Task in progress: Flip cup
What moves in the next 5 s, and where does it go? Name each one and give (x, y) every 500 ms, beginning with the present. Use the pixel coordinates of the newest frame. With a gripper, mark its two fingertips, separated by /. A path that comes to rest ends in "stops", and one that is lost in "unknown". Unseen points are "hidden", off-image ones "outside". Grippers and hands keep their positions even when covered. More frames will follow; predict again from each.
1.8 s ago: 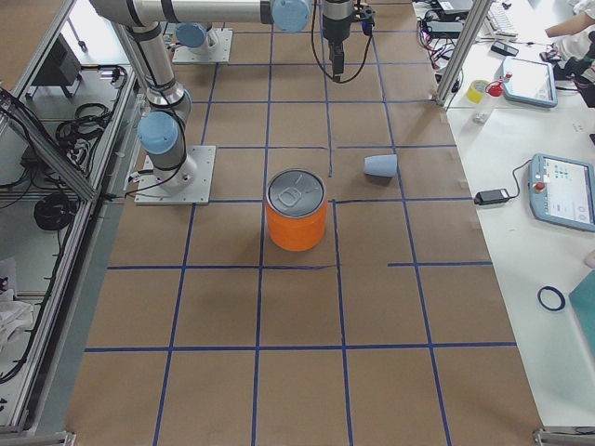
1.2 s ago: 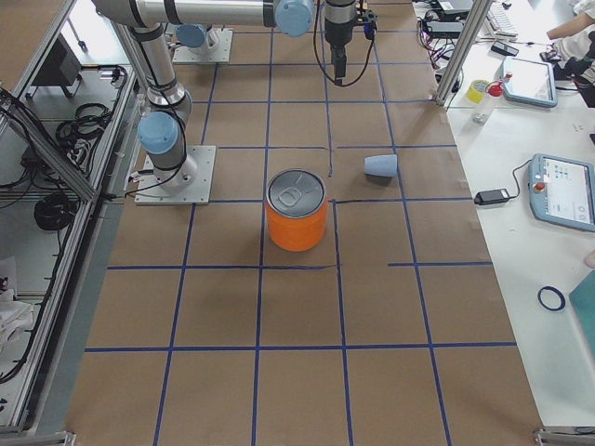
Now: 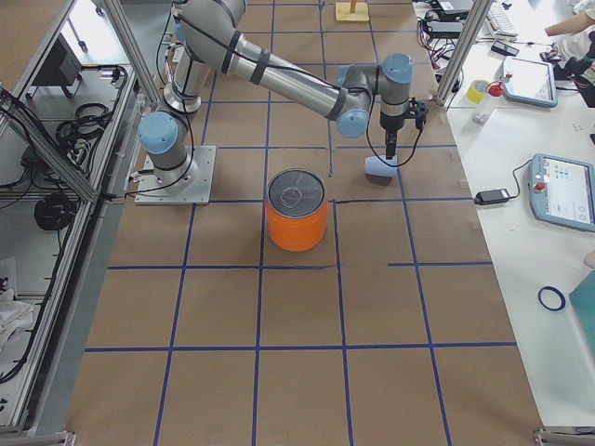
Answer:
light blue cup: (380, 165) (380, 165) (380, 165) (380, 165) (379, 164) (372, 145) (361, 115) (350, 96) (338, 83) (335, 80) (334, 80)
robot's right gripper: (390, 140)/(389, 160) (391, 150)/(391, 169) (389, 155)/(389, 175) (387, 160)/(388, 179) (386, 167)/(386, 176) (383, 150)/(384, 156) (368, 112)/(372, 117) (352, 90)/(357, 93) (336, 79)/(343, 81) stops

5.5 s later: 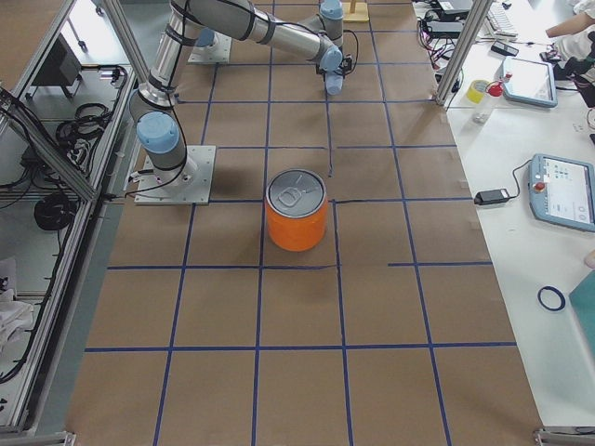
robot's left gripper: outside outside outside outside outside outside outside (334, 23)/(336, 28) (336, 52)/(337, 57) (332, 67)/(334, 71) (331, 73)/(333, 76)
robot's right gripper: (330, 82)/(337, 82) (329, 84)/(336, 83) (326, 85)/(336, 84) (323, 85)/(339, 84) (326, 76)/(342, 75) (332, 65)/(351, 66) (341, 63)/(360, 70) (340, 50)/(355, 67) (334, 45)/(341, 64) (332, 47)/(337, 66) (329, 50)/(332, 69)

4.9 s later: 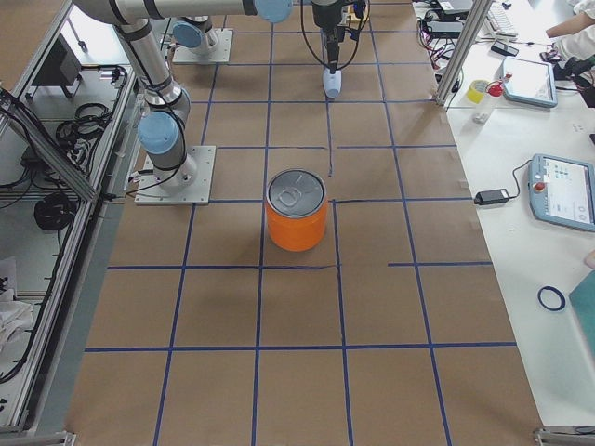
light blue cup: (332, 82) (332, 82) (338, 69) (348, 49) (359, 29) (362, 28) (361, 31) (358, 34) stops
robot's left gripper: (331, 72)/(333, 75) (330, 77)/(333, 79) (337, 77)/(339, 78) (349, 63)/(349, 64) (359, 35)/(359, 36) (362, 34)/(363, 35) (358, 40)/(358, 41) (356, 42)/(356, 43) (356, 28)/(358, 39) outside/(351, 11) outside

